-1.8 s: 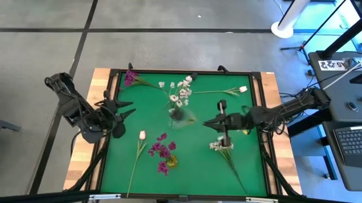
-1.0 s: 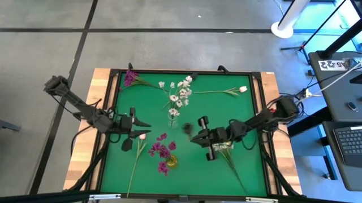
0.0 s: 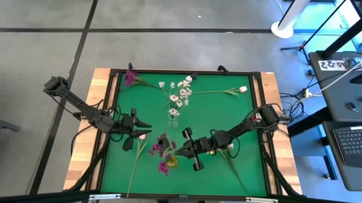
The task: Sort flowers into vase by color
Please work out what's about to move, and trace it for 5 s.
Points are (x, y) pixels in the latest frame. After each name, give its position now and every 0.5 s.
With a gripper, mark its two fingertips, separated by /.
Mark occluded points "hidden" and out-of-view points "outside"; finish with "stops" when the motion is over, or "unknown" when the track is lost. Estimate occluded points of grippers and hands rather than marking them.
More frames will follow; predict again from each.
black tulip: (167, 147) (164, 151) (159, 153) (158, 151) (153, 151) (153, 152) (163, 151) stops
robot's left gripper: (151, 128)/(151, 131) (151, 128)/(151, 131) (151, 127)/(151, 131) (151, 127)/(151, 131) (151, 127)/(151, 131) (151, 127)/(151, 131) (151, 127)/(151, 131) (151, 124)/(151, 128) (148, 115)/(149, 119) (144, 105)/(146, 108) (142, 90)/(144, 92)
robot's right gripper: (175, 152)/(175, 152) (171, 155)/(171, 155) (166, 157)/(166, 157) (165, 154)/(165, 154) (162, 156)/(162, 156) (165, 156)/(165, 155) (171, 156)/(171, 154) (182, 150)/(180, 144) (191, 132)/(192, 126) (200, 119)/(202, 113) (203, 108)/(205, 104)

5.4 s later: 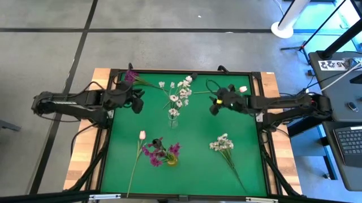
robot's left gripper: (142, 90)/(145, 92) (144, 96)/(146, 98) (146, 101)/(147, 103) (147, 103)/(148, 106) stops
robot's right gripper: (210, 96)/(213, 93) (220, 103)/(222, 99) (225, 125)/(227, 121) (229, 145)/(231, 141) (227, 161)/(231, 153) (227, 157)/(234, 149) (227, 157)/(232, 151) (223, 146)/(223, 145) (224, 146)/(225, 145) (226, 155)/(229, 148) (225, 158)/(229, 151)

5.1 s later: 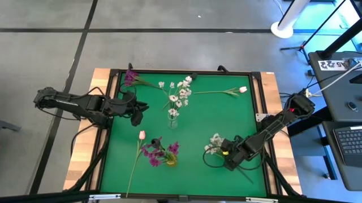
white blossom bunch: (224, 153) (219, 139) (214, 126) (210, 115) (205, 110) (199, 102) (186, 104) (176, 107) (173, 109) (176, 109) (177, 111)
robot's right gripper: (225, 158)/(228, 151) (224, 154)/(224, 154) (216, 140)/(216, 140) (208, 120)/(209, 120) (194, 114)/(194, 114) (187, 103)/(187, 103) (178, 108)/(178, 107) (173, 111)/(173, 110) (173, 112)/(173, 107) (177, 116)/(179, 104) (195, 114)/(198, 102)

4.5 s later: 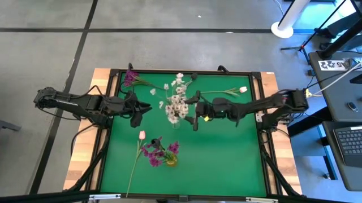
pale pink tulip: (227, 91) (227, 91) (227, 91) (227, 91) (227, 91) (227, 91) (227, 91) (227, 91) (227, 89) (226, 88) (211, 83)
robot's left gripper: (150, 106)/(152, 108) (151, 107)/(152, 110) (146, 103)/(147, 106) (146, 102)/(147, 105) (146, 102)/(147, 105) (146, 102)/(147, 105) (146, 103)/(147, 105) (146, 103)/(148, 105) (146, 103)/(148, 105) (146, 102)/(147, 104) (141, 91)/(141, 94)
robot's right gripper: (177, 116)/(179, 104) (195, 114)/(198, 102) (215, 101)/(223, 94) (223, 92)/(231, 90) (224, 94)/(231, 89) (220, 98)/(225, 91) (221, 92)/(225, 85) (223, 96)/(227, 91) (226, 94)/(226, 94) (227, 91)/(227, 91) (212, 82)/(212, 82)

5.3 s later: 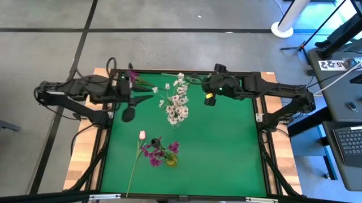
robot's left gripper: (152, 92)/(153, 96) (171, 84)/(172, 91) (168, 82)/(169, 89) (166, 79)/(168, 86) (168, 84)/(169, 88) (169, 85)/(170, 90) (168, 83)/(169, 88) stops
robot's right gripper: (203, 81)/(203, 81) (200, 84)/(200, 84) (199, 84)/(199, 84) (198, 85)/(198, 85) (198, 85)/(198, 85) (198, 85)/(198, 85) (198, 86)/(198, 85) (198, 86)/(198, 85) (198, 86)/(198, 85) (198, 85)/(198, 84) (198, 88)/(202, 77)

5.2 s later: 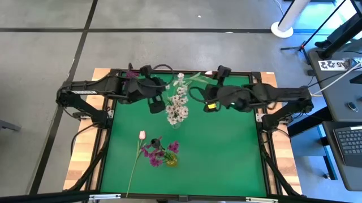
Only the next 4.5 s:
pale pink tulip: (192, 78) (189, 74) (190, 68) (204, 85) (211, 90) (212, 90) (212, 90) (211, 93) (210, 93) (212, 89)
robot's left gripper: (166, 84)/(166, 84) (147, 84)/(147, 84) (148, 89)/(148, 89) (158, 96)/(158, 96) (166, 100)/(166, 100) (167, 100)/(167, 100) (167, 100)/(167, 100) (168, 101)/(168, 101) (167, 100)/(167, 103) (150, 88)/(151, 96)
robot's right gripper: (199, 88)/(204, 75) (201, 99)/(206, 85) (199, 101)/(202, 86) (198, 98)/(200, 83) (200, 96)/(201, 81) (199, 94)/(199, 88) (199, 94)/(199, 91) (199, 95)/(199, 93) (199, 95)/(199, 94) (200, 92)/(200, 91)

